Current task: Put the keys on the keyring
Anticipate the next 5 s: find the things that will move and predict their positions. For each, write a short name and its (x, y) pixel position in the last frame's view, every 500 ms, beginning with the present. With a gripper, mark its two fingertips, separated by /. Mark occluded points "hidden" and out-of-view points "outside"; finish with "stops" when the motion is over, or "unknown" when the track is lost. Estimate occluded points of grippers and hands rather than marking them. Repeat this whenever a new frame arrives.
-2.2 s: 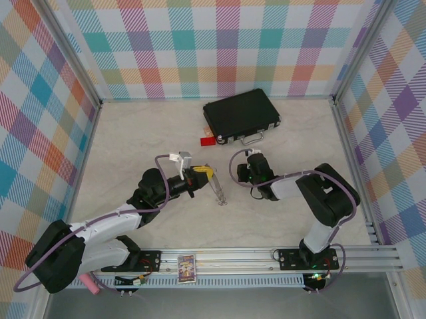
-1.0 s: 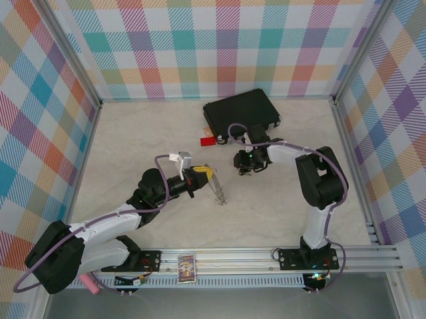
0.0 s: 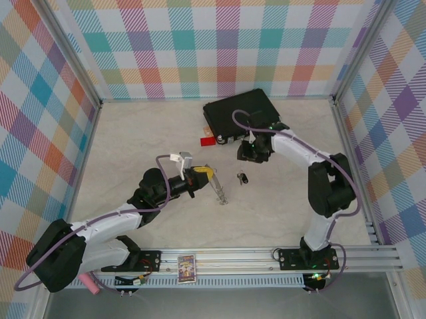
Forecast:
robot's right gripper: (241, 159)/(249, 160) (238, 160)/(246, 160) (238, 170)/(245, 170) (241, 171)/(243, 171) (240, 171)/(244, 171) (239, 173)/(245, 172) (241, 174)/(244, 174) (243, 173)/(243, 173) (244, 174)/(244, 174) (241, 169)/(241, 169) (240, 165)/(240, 165)

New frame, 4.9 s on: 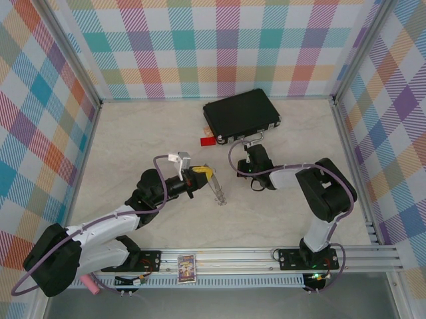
robot's right gripper: (240, 165)/(240, 165) (237, 162)/(244, 163) (242, 155)/(247, 156) (243, 167)/(247, 169) (242, 166)/(246, 169) (241, 167)/(245, 170) (241, 167)/(244, 169) (240, 166)/(244, 168) (240, 167)/(244, 170) (238, 166)/(242, 168) (239, 167)/(241, 168)

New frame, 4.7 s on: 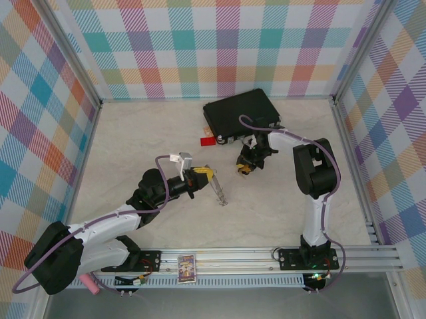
metal keyring holder with rings: (216, 185) (216, 185) (215, 185) (217, 185) (220, 183) (224, 181) (227, 182) (224, 182) (222, 183) stops
key with black tag: (243, 173) (243, 173) (243, 173) (244, 161) (247, 153) (242, 156) (231, 168) (229, 169) (228, 171) stops
robot's left gripper: (212, 171)/(212, 172) (212, 171)/(212, 172) (212, 172)/(213, 172) (213, 172)/(213, 173) (217, 169)/(217, 169) (222, 165)/(222, 165) (221, 168)/(222, 168) stops
robot's right gripper: (238, 167)/(242, 169) (239, 168)/(240, 168) (241, 168)/(241, 168) (244, 155)/(244, 155) (249, 147)/(249, 147) (249, 147)/(249, 147) (234, 163)/(234, 163) (232, 164)/(232, 164) (228, 169)/(228, 169) stops

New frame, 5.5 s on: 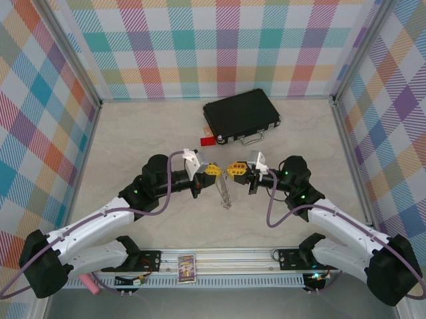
metal keyring holder with rings: (221, 185) (221, 185) (221, 185) (220, 185) (221, 185) (222, 184) (225, 182) (228, 179) (231, 179) (234, 178) (235, 178)
key with black tag: (226, 173) (226, 173) (225, 174) (225, 174) (225, 174) (224, 175) (227, 173) (229, 171) (233, 171) (237, 170) (237, 171)
robot's left gripper: (221, 171)/(221, 172) (221, 172)/(221, 172) (220, 171)/(220, 172) (220, 172)/(220, 172) (220, 173)/(220, 173) (220, 169)/(220, 169) (221, 167)/(221, 167) (226, 163)/(226, 164) (232, 163)/(232, 163) stops
robot's right gripper: (227, 170)/(227, 170) (227, 170)/(227, 170) (227, 170)/(227, 170) (226, 172)/(226, 172) (224, 175)/(224, 175) (226, 172)/(226, 172) (224, 176)/(225, 171) (233, 169)/(238, 162) (244, 153)/(247, 149) (240, 157)/(242, 153) (238, 160)/(240, 156)

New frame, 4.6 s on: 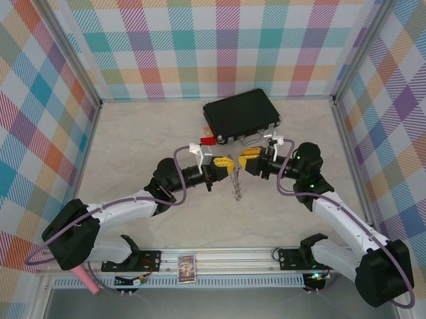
metal keyring holder with rings: (234, 177) (235, 178) (235, 178) (235, 178) (235, 178) (235, 179) (233, 185) (226, 192) (222, 195) stops
key with black tag: (238, 170) (237, 171) (237, 171) (237, 171) (237, 171) (235, 171) (229, 172) (221, 179) (218, 183) stops
robot's left gripper: (233, 163)/(233, 163) (233, 162)/(233, 162) (233, 162)/(233, 162) (233, 162)/(233, 162) (234, 161)/(234, 161) (233, 159)/(234, 162) (219, 158)/(222, 163) (210, 172)/(213, 178) (209, 180)/(212, 185) (212, 183)/(214, 188) (213, 183)/(215, 188)
robot's right gripper: (239, 158)/(241, 154) (238, 161)/(240, 156) (238, 163)/(240, 158) (239, 165)/(240, 161) (237, 165)/(238, 164) (239, 165)/(239, 165) (234, 173)/(234, 172) (227, 181)/(227, 181) (222, 185)/(222, 185) (219, 186)/(219, 186) (219, 187)/(219, 187)

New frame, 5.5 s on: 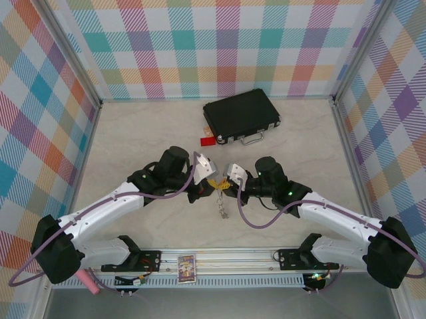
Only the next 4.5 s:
metal keyring holder with rings: (221, 196) (223, 188) (225, 179) (226, 175) (225, 177) (225, 179) (226, 178) (223, 177) (228, 177) (228, 178)
key with black tag: (219, 184) (222, 178) (225, 172) (226, 169) (226, 170) (226, 170) (226, 170) (226, 169) stops
robot's left gripper: (216, 187)/(216, 187) (218, 184)/(218, 184) (219, 170)/(219, 171) (223, 161)/(223, 161) (222, 163)/(222, 163) (223, 164)/(223, 164) (224, 163)/(224, 163) (225, 162)/(225, 162) stops
robot's right gripper: (219, 187)/(219, 187) (221, 184)/(225, 174) (228, 176)/(234, 167) (228, 171)/(234, 163) (229, 165)/(231, 162) (228, 164)/(228, 164) (227, 167)/(227, 167) (230, 169)/(234, 163) (235, 163)/(238, 158) (230, 164)/(232, 161)

